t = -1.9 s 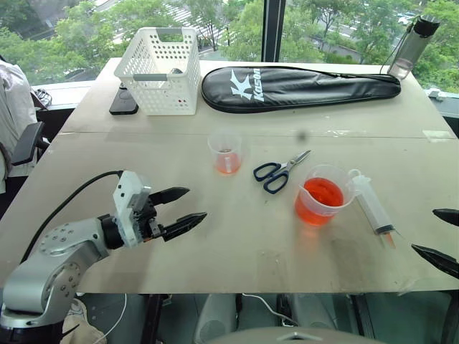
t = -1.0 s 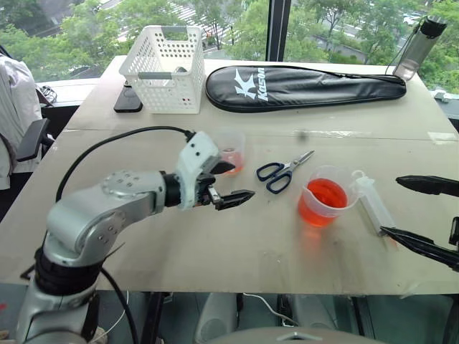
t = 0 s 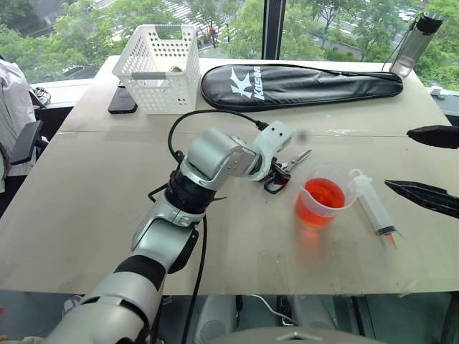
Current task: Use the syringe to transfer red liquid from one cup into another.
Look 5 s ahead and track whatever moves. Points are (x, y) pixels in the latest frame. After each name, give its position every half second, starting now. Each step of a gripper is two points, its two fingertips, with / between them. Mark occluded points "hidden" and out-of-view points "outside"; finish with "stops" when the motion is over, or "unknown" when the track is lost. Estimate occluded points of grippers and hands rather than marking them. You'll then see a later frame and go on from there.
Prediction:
blue-handled scissors: (280, 171) (283, 170) (290, 168) (205, 16) (164, 148) (151, 182) (149, 183) hidden hidden hidden (149, 183)
large clear plastic syringe: (372, 204) (372, 204) (372, 204) (372, 204) (372, 204) (372, 204) (372, 204) (372, 204) (374, 205) (384, 210) (385, 181)
left gripper: (276, 163)/(290, 176) (277, 168)/(283, 177) (278, 172)/(283, 178) (201, 32)/(210, 36) (160, 163)/(167, 167) (154, 122)/(180, 133) (231, 144)/(245, 182) (253, 169)/(257, 219) (255, 161)/(259, 212) (256, 161)/(262, 209) (257, 142)/(268, 185)
right gripper: (407, 133)/(384, 181) (406, 139)/(382, 188) (407, 142)/(382, 190) (397, 125)/(373, 177) (361, 132)/(343, 179) (399, 163)/(373, 190) (398, 176)/(370, 193) (384, 187)/(359, 200) (380, 195)/(358, 204) (386, 197)/(369, 207) (392, 172)/(373, 179)

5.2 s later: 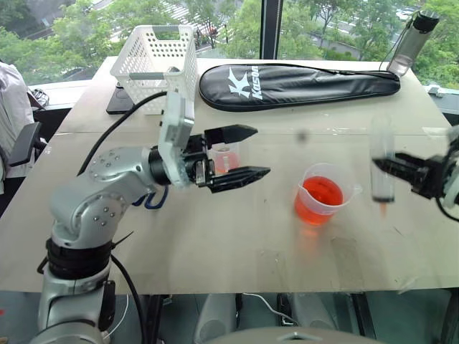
large clear plastic syringe: (382, 161) (350, 110) (336, 141) (330, 155) (331, 155) (331, 154) (332, 154) (334, 153) (333, 150) (328, 149) (331, 146)
left gripper: (258, 130)/(270, 169) (256, 101)/(274, 129) (273, 93)/(293, 121) (294, 89)/(313, 119) (316, 91)/(332, 127) (336, 103)/(342, 125) (346, 110)/(343, 120) (349, 108)/(346, 118) (349, 99)/(344, 110) (318, 82)/(329, 107) (308, 108)/(320, 127)
right gripper: (394, 154)/(372, 159) (367, 111)/(338, 115) (349, 138)/(323, 144) (341, 151)/(316, 159) (341, 151)/(317, 159) (343, 150)/(318, 158) (344, 150)/(320, 157) (345, 152)/(321, 158) (344, 151)/(319, 158) (339, 149)/(316, 156) (342, 147)/(318, 155)

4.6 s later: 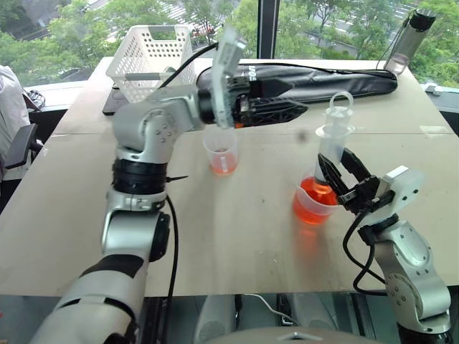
large clear plastic syringe: (332, 146) (331, 146) (329, 146) (329, 141) (326, 128) (316, 113) (244, 74) (208, 79) (214, 99) (217, 102) (216, 103)
left gripper: (294, 85)/(308, 107) (311, 114)/(323, 132) (328, 141)/(337, 154) (327, 137)/(338, 150) (323, 125)/(334, 136) (311, 109)/(323, 115) (239, 72)/(252, 76) (204, 75)/(216, 83) (211, 93)/(222, 103) (214, 98)/(225, 107) (214, 100)/(225, 109)
right gripper: (343, 147)/(318, 153) (342, 147)/(317, 155) (341, 147)/(316, 157) (345, 148)/(316, 164) (361, 141)/(325, 166) (381, 121)/(344, 143) (381, 94)/(347, 108) (321, 50)/(290, 64) (262, 35)/(238, 50) (225, 47)/(213, 57) (215, 50)/(207, 59)

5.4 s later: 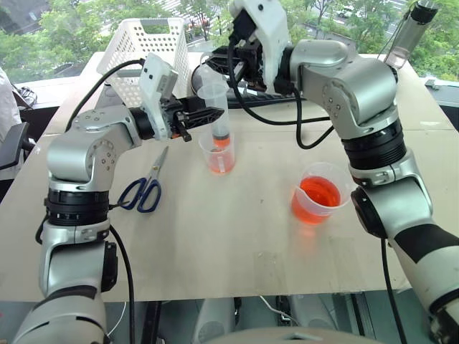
large clear plastic syringe: (216, 105) (216, 107) (216, 109) (216, 110) (215, 115) (216, 119) (214, 113) (204, 90) (190, 95) (143, 86) (155, 148)
left gripper: (213, 101)/(224, 110) (212, 101)/(223, 110) (212, 102)/(222, 113) (211, 102)/(223, 113) (210, 103)/(221, 114) (211, 108)/(222, 118) (208, 103)/(220, 113) (197, 81)/(210, 89) (179, 80)/(191, 87) (128, 64)/(139, 69) (149, 128)/(158, 134)
right gripper: (211, 52)/(204, 62) (204, 54)/(198, 64) (201, 59)/(197, 67) (203, 63)/(199, 72) (207, 69)/(203, 79) (209, 76)/(204, 85) (215, 73)/(208, 87) (247, 60)/(228, 90) (273, 83)/(252, 110) (303, 104)/(283, 132) (314, 146)/(301, 191)

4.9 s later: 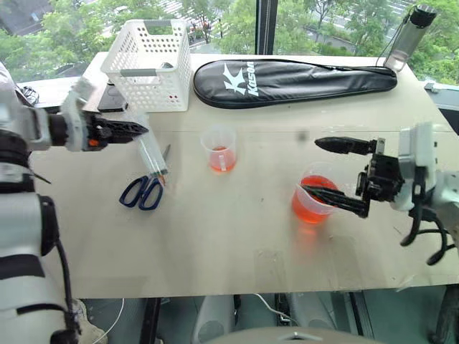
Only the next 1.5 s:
large clear plastic syringe: (147, 144) (185, 162) (173, 162) (183, 163)
left gripper: (140, 124)/(149, 130) (184, 142)/(193, 149) (176, 143)/(184, 150) (172, 102)/(196, 115)
right gripper: (314, 142)/(301, 186) (316, 163)/(303, 211) (322, 169)/(306, 219) (356, 168)/(337, 209)

